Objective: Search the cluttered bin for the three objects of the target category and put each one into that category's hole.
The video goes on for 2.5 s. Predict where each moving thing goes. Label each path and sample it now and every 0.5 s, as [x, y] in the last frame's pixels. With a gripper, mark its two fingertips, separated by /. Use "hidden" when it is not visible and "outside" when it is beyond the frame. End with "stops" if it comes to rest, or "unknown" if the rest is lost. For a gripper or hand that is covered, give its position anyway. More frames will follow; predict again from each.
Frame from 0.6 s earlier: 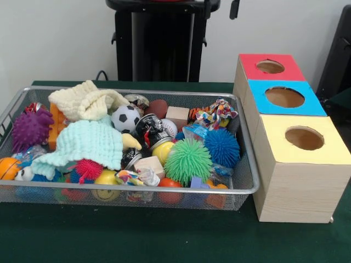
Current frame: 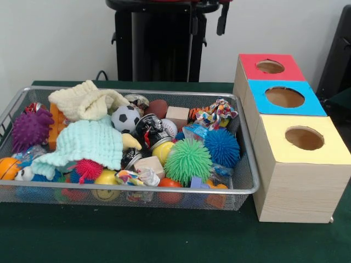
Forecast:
gripper: [213, 36]/[193, 36] [209, 49]/[190, 50] [205, 58]/[186, 60] [203, 66]/[184, 69] [209, 71]/[190, 74] [220, 79]/[202, 83]

